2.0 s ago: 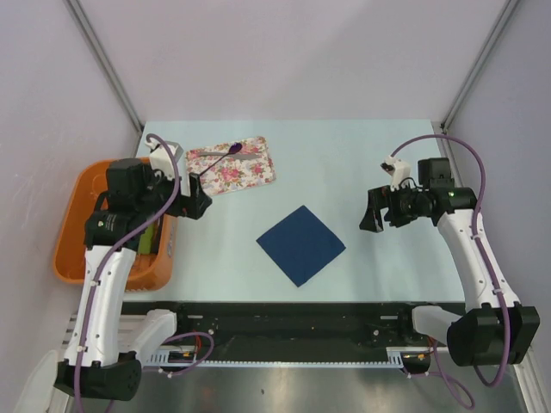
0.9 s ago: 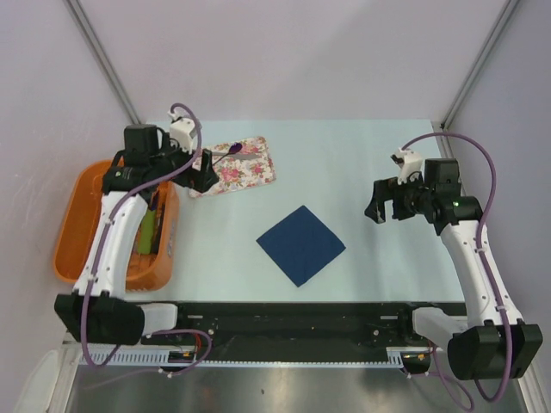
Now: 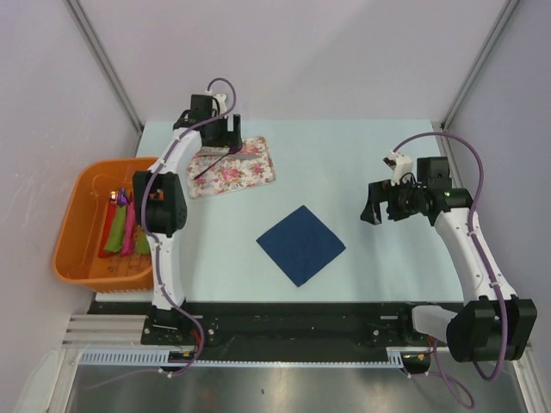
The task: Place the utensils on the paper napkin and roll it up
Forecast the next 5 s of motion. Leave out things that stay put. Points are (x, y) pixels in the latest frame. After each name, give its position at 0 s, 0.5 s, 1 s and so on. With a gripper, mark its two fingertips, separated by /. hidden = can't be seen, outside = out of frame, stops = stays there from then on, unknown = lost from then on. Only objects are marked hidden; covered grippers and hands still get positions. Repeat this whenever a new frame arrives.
silver knife: (230, 155) (230, 155) (229, 156) (227, 158) (222, 185) (225, 187) stops
purple spoon: (218, 162) (218, 162) (218, 162) (219, 162) (224, 182) (226, 184) (226, 184) (226, 184) (225, 182) stops
robot's left gripper: (219, 144)/(242, 145) (222, 145)/(244, 144) (224, 147)/(244, 142) (220, 153)/(239, 145) (223, 182)/(242, 171) (219, 163)/(237, 164) (233, 179)/(235, 181) (239, 183)/(240, 184) (232, 181)/(236, 185) (226, 180)/(230, 187) (233, 181)/(234, 182)

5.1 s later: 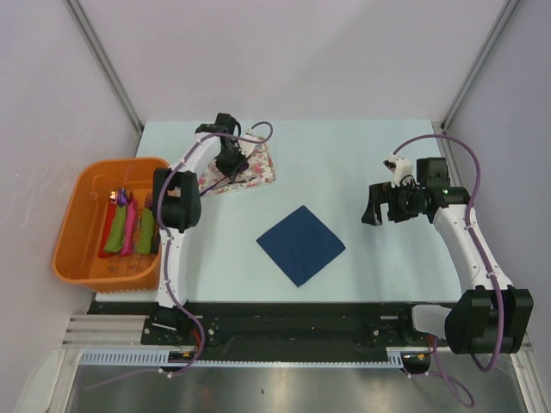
silver knife: (229, 184) (230, 184) (229, 186) (229, 186) (233, 184) (236, 179) (242, 173) (261, 188) (282, 209) (298, 220) (304, 223)
robot's left gripper: (234, 180)/(234, 181) (231, 179)/(237, 184) (224, 182)/(230, 188) (221, 183)/(225, 190) (223, 187)/(224, 190) (230, 182)/(230, 182) (237, 173)/(237, 173) (270, 176)/(270, 176) (284, 217)/(284, 217) (300, 224)/(300, 224) (305, 223)/(305, 223)

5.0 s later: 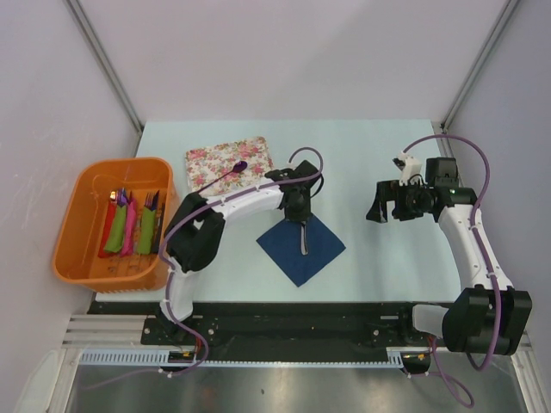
purple spoon: (220, 178) (220, 178) (220, 178) (220, 178) (220, 178) (220, 178) (220, 178) (221, 178) (227, 183) (244, 198) (262, 212)
robot's left gripper: (304, 223)/(304, 223) (305, 228)/(305, 228) (306, 229)/(306, 229) (303, 229)/(308, 229) (295, 194)/(310, 195) (231, 153)/(244, 159) (217, 161)/(226, 168) (221, 170)/(229, 177) (231, 177)/(231, 177) (230, 155)/(230, 155) (256, 183)/(256, 183)

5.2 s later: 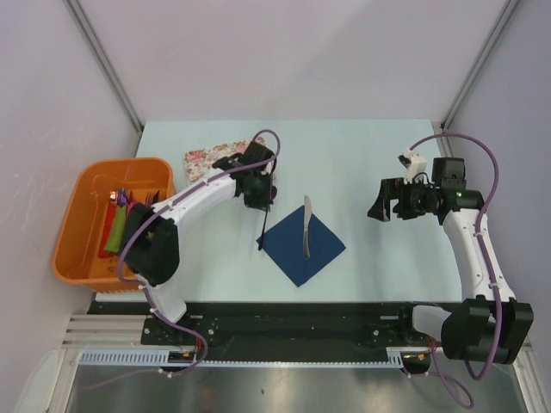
purple spoon: (267, 217) (281, 221) (296, 225) stops
robot's left gripper: (267, 207)/(267, 207) (293, 216)/(293, 216) (299, 215)/(299, 215) (300, 217)/(300, 217) (298, 216)/(303, 216) (279, 185)/(304, 189) (270, 232)/(283, 259) (287, 267)/(286, 284) (296, 279)/(293, 291) (303, 280)/(301, 288) (301, 284)/(301, 284)
robot's right gripper: (369, 213)/(392, 209) (369, 213)/(392, 210) (369, 214)/(392, 211) (368, 216)/(391, 213) (368, 217)/(391, 214) (363, 216)/(384, 212) (331, 230)/(349, 221) (329, 237)/(346, 228) stops

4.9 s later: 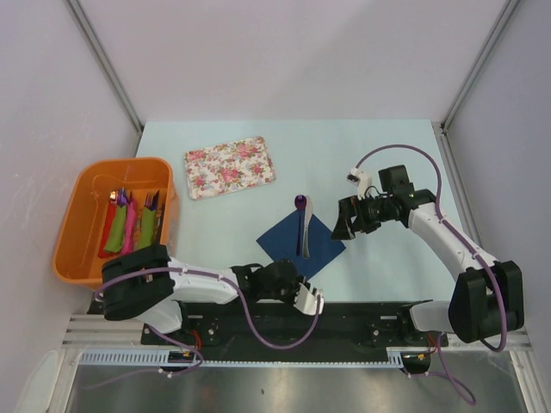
robot's left gripper: (301, 283)/(301, 285) (308, 269)/(308, 269) (307, 249)/(307, 249) (306, 238)/(306, 238) (305, 238)/(305, 238) (303, 234)/(303, 237) (299, 230)/(302, 233) (296, 248)/(297, 248) stops
robot's right gripper: (332, 237)/(350, 229) (331, 235)/(349, 230) (329, 230)/(339, 232) (322, 239)/(327, 241) (319, 247)/(320, 248) (315, 253)/(316, 254) (316, 252)/(317, 252) (317, 250)/(317, 250) (311, 251)/(312, 251) (312, 254)/(313, 254) (312, 248)/(315, 249)

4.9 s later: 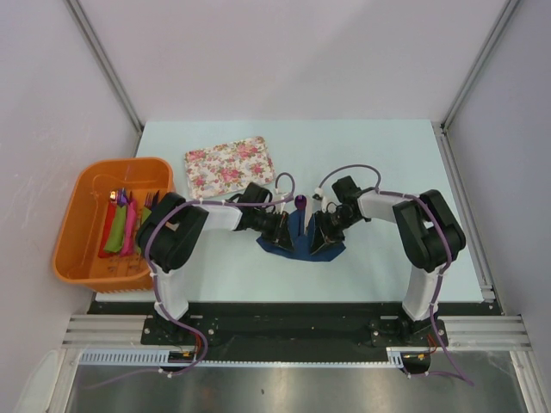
dark blue paper napkin: (301, 237) (301, 237) (301, 237) (301, 237) (301, 237) (301, 237) (300, 237) (297, 237) (298, 237) (293, 237) (290, 237)
robot's right gripper: (311, 252)/(314, 252) (308, 251)/(310, 251) (310, 256)/(311, 256) (307, 258)/(308, 258) (309, 256)/(312, 257) (336, 236)/(349, 240) (324, 244)/(334, 249) (321, 237)/(326, 241) (320, 239)/(323, 240) (310, 237)/(311, 238) (297, 238)/(298, 238)

